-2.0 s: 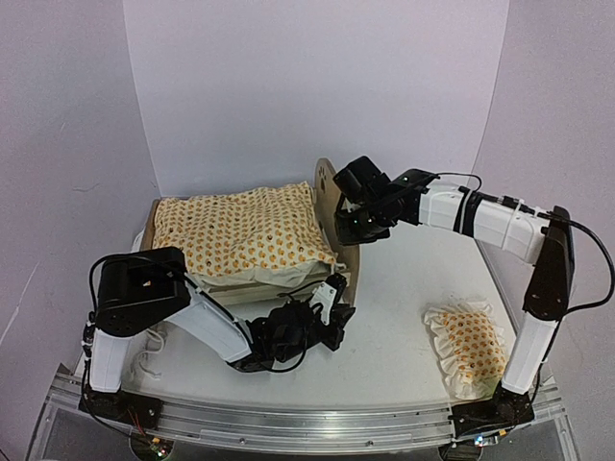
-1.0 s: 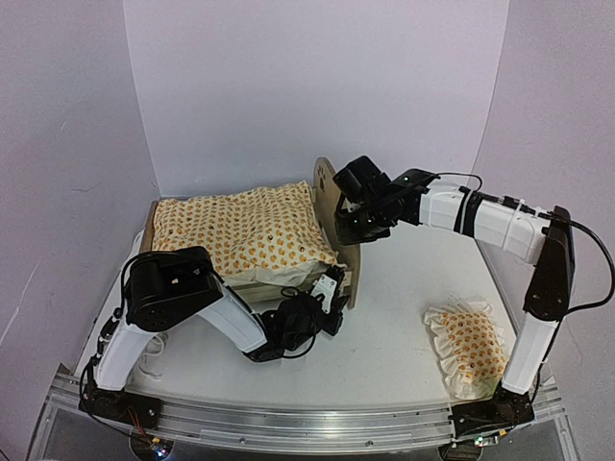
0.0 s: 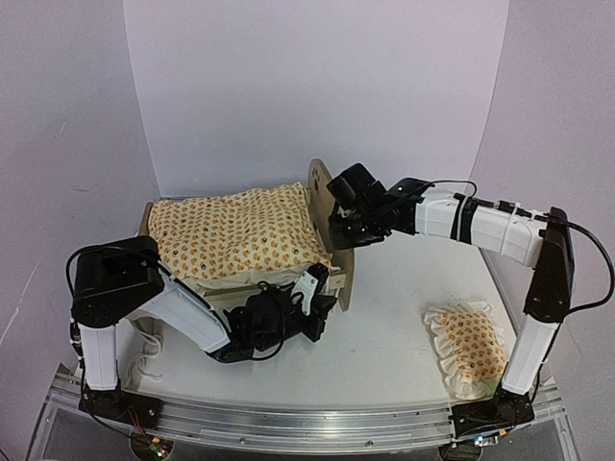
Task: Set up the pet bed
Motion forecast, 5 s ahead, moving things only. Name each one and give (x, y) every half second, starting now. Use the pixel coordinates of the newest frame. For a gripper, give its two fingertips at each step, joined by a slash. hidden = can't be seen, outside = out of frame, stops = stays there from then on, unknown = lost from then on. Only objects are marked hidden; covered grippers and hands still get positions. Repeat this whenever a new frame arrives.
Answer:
wooden pet bed frame: (250, 254) (248, 254) (248, 254) (247, 254) (246, 255) (246, 255) (246, 255) (246, 255) (243, 267) stops
orange-patterned mattress with white ties: (235, 238) (234, 239) (234, 239) (232, 241) (230, 242) (230, 242) (230, 242) (229, 243) (227, 249) (230, 244) (227, 249)
robot's left gripper: (334, 301)/(335, 301) (329, 307)/(342, 316) (330, 298)/(342, 305) (332, 309)/(333, 309) (338, 308)/(338, 309) (334, 304)/(335, 304) (331, 297)/(332, 298) (325, 291)/(330, 293) (303, 307)/(320, 317) (313, 313)/(329, 320) (304, 298)/(322, 313)
robot's right gripper: (339, 235)/(344, 235) (336, 236)/(342, 235) (336, 236)/(342, 236) (337, 235)/(342, 234) (327, 230)/(344, 225) (358, 295)/(379, 282) (319, 309)/(330, 295) (322, 302)/(322, 302) (325, 288)/(326, 288) stops

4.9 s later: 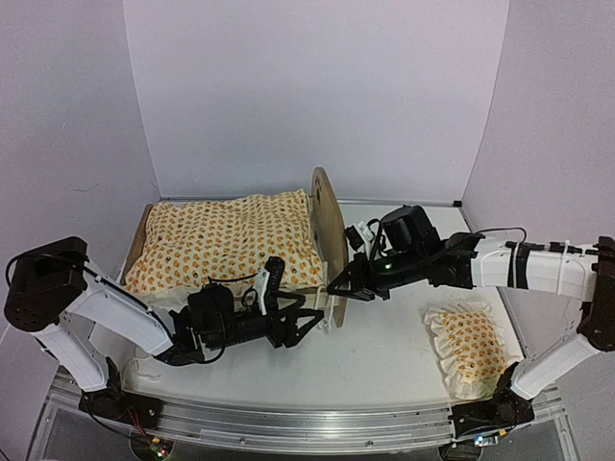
robot's left gripper: (304, 298)/(322, 313) (336, 311)/(338, 313) (335, 309)/(336, 309) (312, 314)/(312, 314) (305, 309)/(305, 309) (299, 315)/(299, 316) (299, 342)/(303, 345) (311, 309)/(335, 317) (320, 318)/(336, 317) (326, 313)/(327, 313) (322, 303)/(323, 303)
robot's right gripper: (328, 291)/(329, 291) (326, 288)/(327, 288) (332, 325)/(347, 316) (314, 343)/(331, 330) (311, 341)/(326, 331) (322, 322)/(322, 322) (329, 332)/(330, 332) (335, 329)/(335, 329) (328, 323)/(328, 323) (327, 321)/(328, 321) (332, 345)/(345, 334)

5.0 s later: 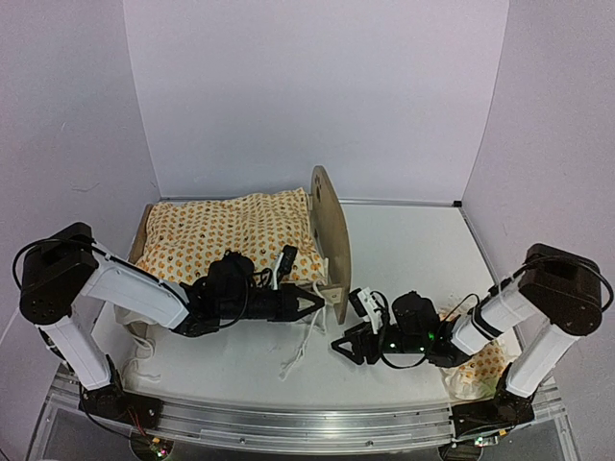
robot's left gripper: (322, 303)/(323, 303) (320, 300)/(321, 300) (315, 313)/(315, 313) (314, 315)/(314, 315) (309, 314)/(321, 313) (306, 307)/(319, 305) (317, 291)/(329, 290) (317, 296)/(327, 296) (318, 284)/(319, 284) (324, 289)/(325, 289) (305, 290)/(319, 292)
robot's right gripper: (332, 345)/(345, 334) (316, 326)/(323, 319) (336, 314)/(337, 314) (330, 278)/(331, 278) (334, 287)/(334, 287) (343, 318)/(344, 318) (336, 316)/(336, 316) (339, 317)/(339, 317) (335, 298)/(336, 298) (321, 292)/(322, 292) (317, 289)/(317, 289)

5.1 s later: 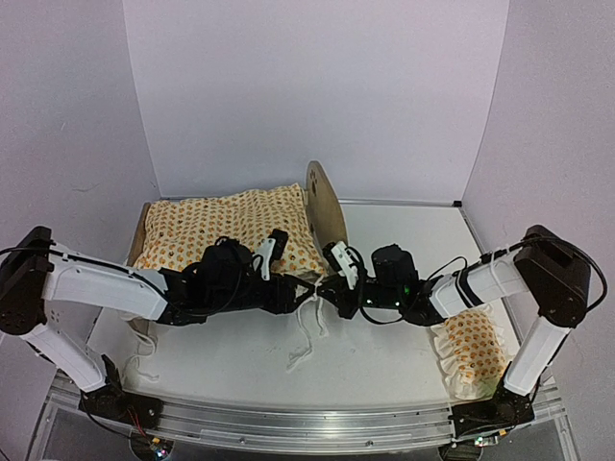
robot's left gripper: (296, 285)/(313, 288) (306, 270)/(309, 272) (312, 282)/(314, 286) (314, 282)/(319, 288) (317, 285)/(317, 286) (308, 274)/(308, 274) (307, 271)/(308, 271) (300, 280)/(301, 280) (303, 264)/(304, 264) (324, 240)/(325, 240) (302, 257)/(303, 257)
robot's right gripper: (317, 289)/(317, 289) (316, 290)/(316, 289) (315, 289)/(316, 289) (314, 287)/(315, 287) (315, 287)/(316, 287) (316, 296)/(325, 290) (300, 322)/(315, 315) (311, 317)/(312, 317) (324, 308)/(325, 308) (326, 310)/(327, 310) (331, 305)/(332, 305)

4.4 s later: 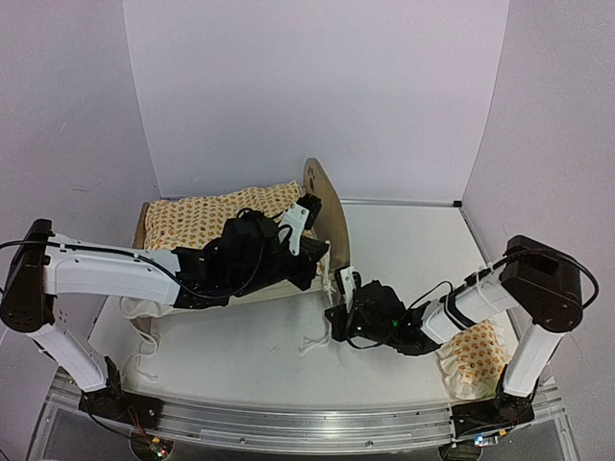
wooden pet bed frame: (244, 252) (246, 251) (247, 251) (247, 251) (247, 251) (247, 251) (247, 251) (286, 250) (334, 247) (346, 246) (348, 246)
orange-patterned mattress with white ties: (227, 242) (228, 241) (229, 240) (229, 240) (229, 240) (229, 240) (229, 240) (265, 239) (311, 235) (323, 233) (325, 234)
robot's left gripper: (325, 246)/(326, 246) (314, 246)/(315, 247) (266, 266)/(267, 266) (291, 252)/(292, 252) (252, 278)/(253, 278) (253, 301)/(286, 319) (177, 217)/(213, 210) (161, 237)/(198, 230) (173, 290)/(206, 285) (196, 278)/(217, 266) (228, 272)/(239, 265)
robot's right gripper: (327, 313)/(327, 313) (330, 305)/(331, 305) (334, 302)/(335, 302) (346, 296)/(347, 296) (354, 293)/(355, 293) (348, 296)/(369, 289) (321, 208)/(349, 201) (366, 207)/(371, 206) (432, 210)/(451, 208) (341, 178)/(372, 164) (247, 292)/(264, 265)

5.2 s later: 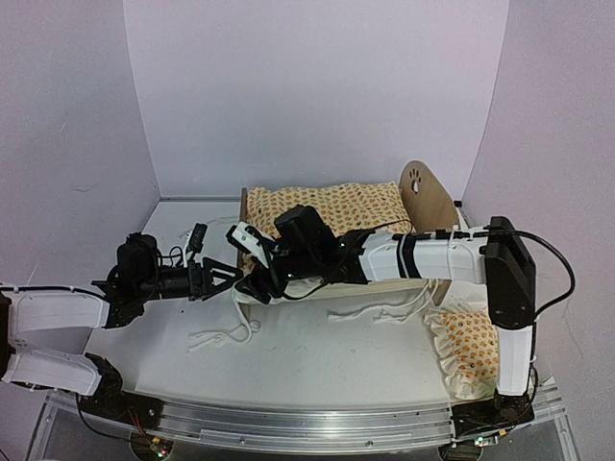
robot's left gripper: (235, 279)/(242, 273) (204, 247)/(216, 241) (202, 248)/(220, 244) (234, 291)/(244, 290) (259, 272)/(267, 271) (259, 273)/(264, 274) (261, 272)/(265, 274) (263, 274)/(269, 277) (263, 272)/(267, 274) (269, 280)/(273, 281) (262, 272)/(263, 273)
robot's right gripper: (237, 289)/(253, 262) (241, 292)/(249, 281) (257, 273)/(257, 272) (287, 247)/(287, 247) (283, 253)/(283, 253) (284, 253)/(284, 253) (283, 254)/(283, 254) (283, 254)/(283, 254) (283, 254)/(283, 254) (282, 253)/(282, 253) (279, 245)/(280, 245)

